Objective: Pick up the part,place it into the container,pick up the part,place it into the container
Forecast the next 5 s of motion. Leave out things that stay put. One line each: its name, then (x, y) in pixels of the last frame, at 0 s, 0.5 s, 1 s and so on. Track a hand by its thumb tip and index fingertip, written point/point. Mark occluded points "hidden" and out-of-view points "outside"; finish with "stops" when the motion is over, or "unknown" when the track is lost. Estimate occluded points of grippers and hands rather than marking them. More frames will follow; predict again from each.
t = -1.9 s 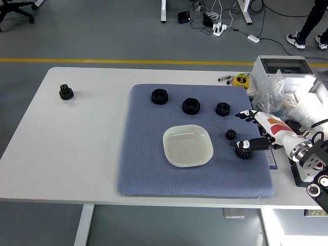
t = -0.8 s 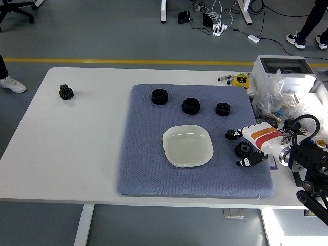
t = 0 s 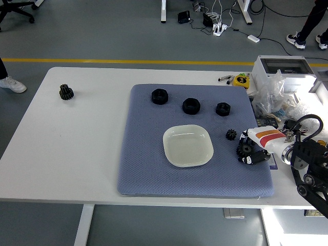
large black gear: (245, 150) (243, 150) (230, 140) (193, 135) (185, 146) (182, 150) stops
white and black robot hand: (238, 159)/(239, 145) (236, 159)/(238, 144) (223, 150)/(224, 134) (188, 146)/(186, 128) (185, 155)/(177, 131) (191, 145)/(181, 114) (210, 134)/(207, 105) (221, 139)/(223, 120) (225, 140)/(229, 130) (230, 141)/(234, 130) (226, 138)/(232, 128)

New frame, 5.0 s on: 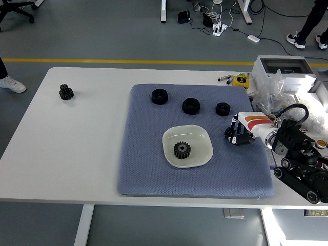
small black gear: (230, 133) (206, 124) (191, 138) (184, 142) stops
white and black robot hand: (226, 138)/(232, 128) (202, 130)/(207, 118) (190, 146)/(191, 133) (185, 151)/(184, 138) (186, 150)/(183, 137) (187, 152)/(175, 128) (186, 151)/(174, 124) (188, 120)/(192, 89) (225, 112)/(224, 96) (259, 127)/(266, 107) (261, 139)/(264, 118)

